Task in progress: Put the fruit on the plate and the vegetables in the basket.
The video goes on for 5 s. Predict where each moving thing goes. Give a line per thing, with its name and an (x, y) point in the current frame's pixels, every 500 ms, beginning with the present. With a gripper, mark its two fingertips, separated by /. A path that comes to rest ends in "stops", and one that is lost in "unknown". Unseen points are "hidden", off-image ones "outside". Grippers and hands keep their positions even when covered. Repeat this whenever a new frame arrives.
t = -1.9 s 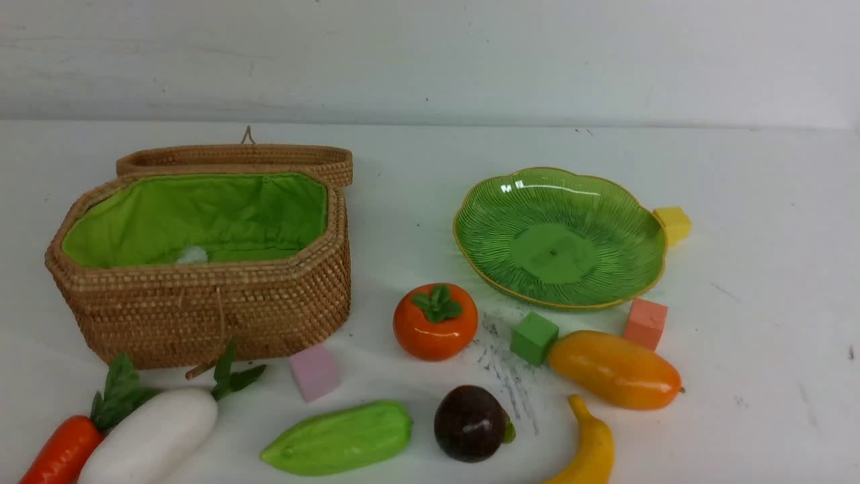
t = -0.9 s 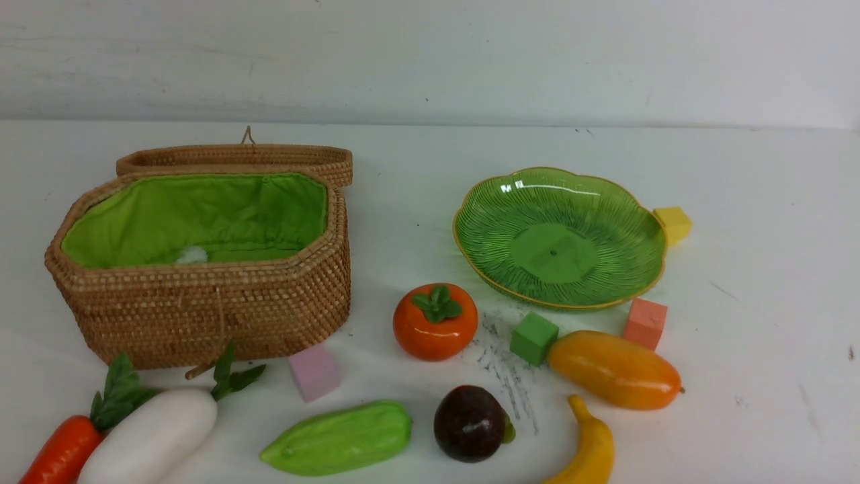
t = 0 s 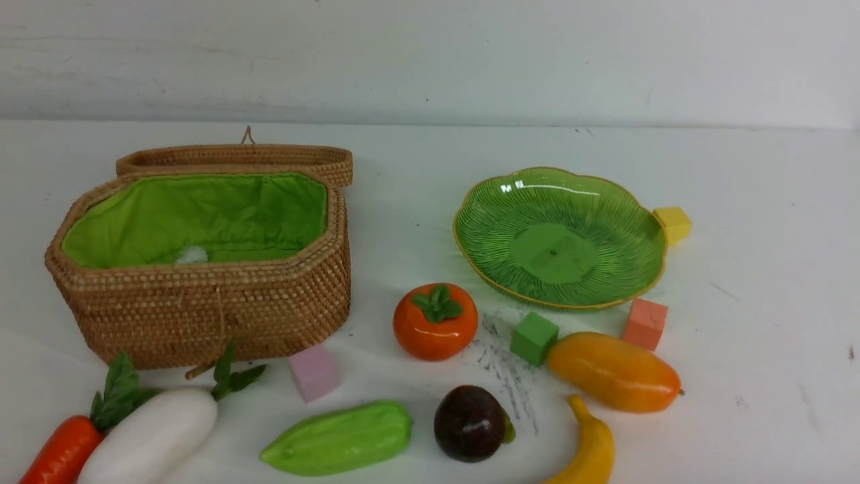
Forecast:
robot's left gripper: outside outside outside outside outside outside outside outside outside outside outside/(23, 464)
robot's right gripper: outside outside outside outside outside outside outside outside outside outside/(748, 462) outside

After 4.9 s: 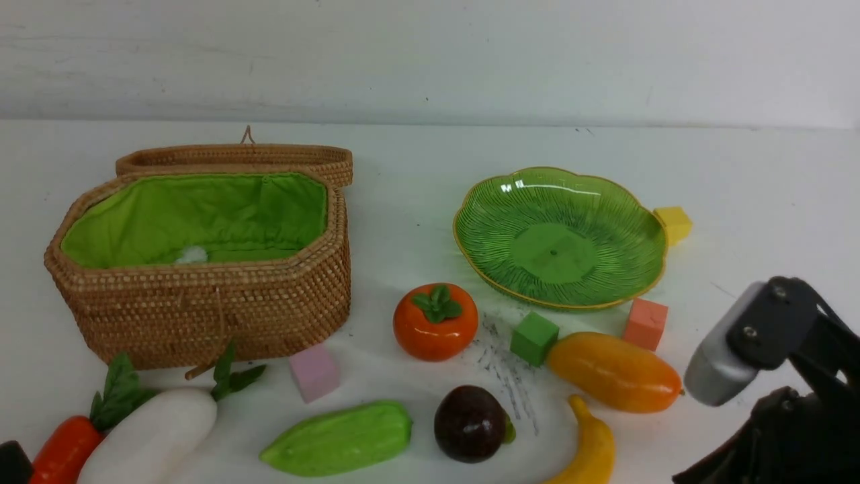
robot's left gripper: outside/(14, 459) outside/(29, 466) stops
robot's right gripper: outside outside outside outside outside outside/(528, 466) outside outside outside outside outside

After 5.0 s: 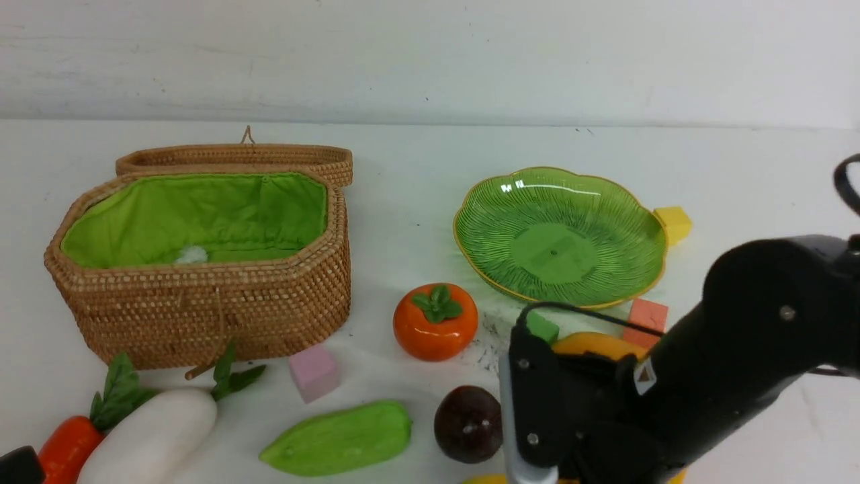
yellow banana: (578, 483) (599, 296) (572, 266) (570, 292) (568, 297) (566, 300) (566, 302) (566, 302) (566, 302) (569, 298) (574, 291)
orange mango: (614, 371) (614, 371) (614, 371) (614, 371) (614, 371) (613, 373) (612, 374) (611, 372) (611, 372) (614, 379) (617, 390)
robot's right gripper: outside (570, 305)/(586, 277) (523, 263)/(542, 247) (518, 291)/(537, 276) (517, 291)/(537, 276) (508, 310)/(541, 287) (508, 311)/(541, 289) (508, 311)/(541, 289) (516, 236)/(553, 214) (522, 286)/(553, 262) (531, 312)/(547, 297)

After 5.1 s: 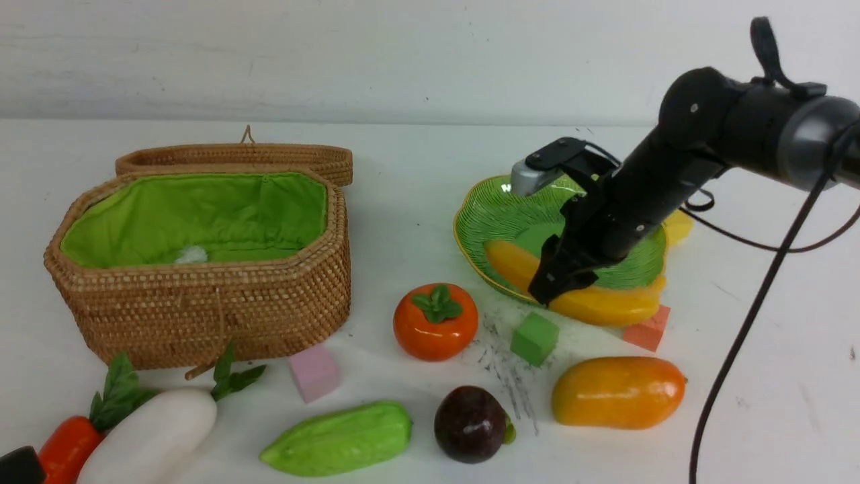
yellow banana: (575, 289) (583, 215) (554, 251) (543, 262) stops
orange mango: (618, 393) (607, 350) (609, 355) (614, 376) (615, 380) (616, 383) (617, 386) (616, 390) (617, 384) (589, 238) (595, 214)
robot's right gripper: (537, 297)/(553, 282) (543, 209)/(564, 198) (580, 201)/(632, 202) (655, 344)/(657, 294) (607, 405)/(601, 352) (612, 401)/(608, 351) (617, 392)/(618, 326) (599, 426)/(605, 374) (592, 403)/(600, 352) (559, 237)/(594, 202) (570, 201)/(617, 194)

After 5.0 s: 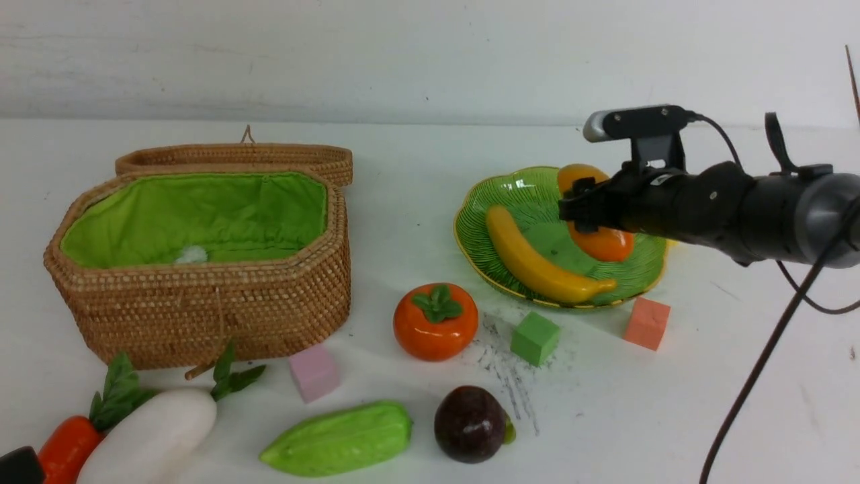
orange mango: (595, 214) (587, 210) (579, 215) (575, 218) hidden hidden hidden hidden (575, 218) stops
orange persimmon with green leaves: (435, 321) (435, 321) (435, 321) (435, 321) (435, 321) (432, 319) (434, 337) (365, 355) (371, 347) (368, 347) (366, 335)
robot's right gripper: (570, 201)/(617, 194) (564, 192)/(617, 186) (550, 223)/(584, 213) (430, 311)/(462, 286) (421, 320)/(471, 279) (414, 320)/(468, 295) (466, 369)/(471, 366) (472, 362)/(472, 362) (385, 344)/(440, 331) (372, 321)/(433, 315) (358, 367)/(409, 367)

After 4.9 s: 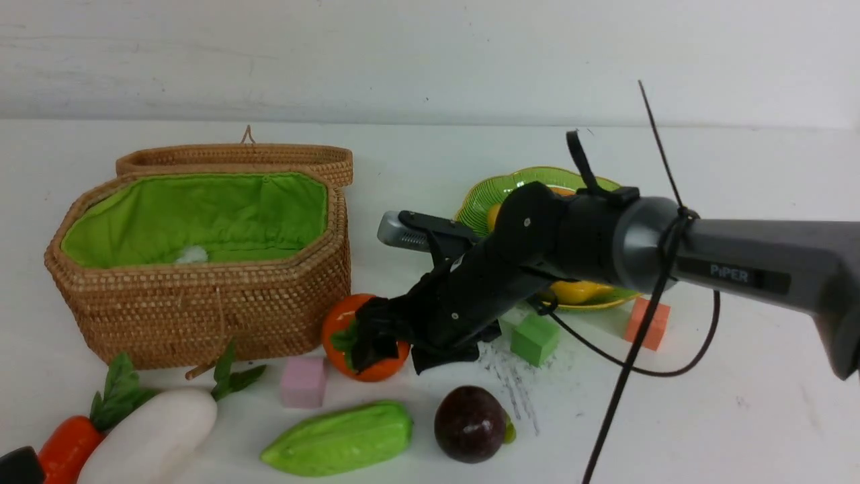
orange persimmon with green leaves: (365, 337) (367, 326) (364, 323) (359, 328) (356, 327) (359, 327) (361, 326) (364, 322) (369, 321) (396, 307) (497, 241)
robot's right gripper: (358, 360)/(413, 361) (380, 378)/(395, 378) (378, 358)/(419, 347) (386, 338)/(427, 296) (363, 332)/(399, 287) (353, 293)/(413, 301) (340, 300)/(398, 312) (342, 306)/(397, 317) (345, 318)/(391, 319) (365, 339)/(401, 332) (485, 223)/(515, 225)

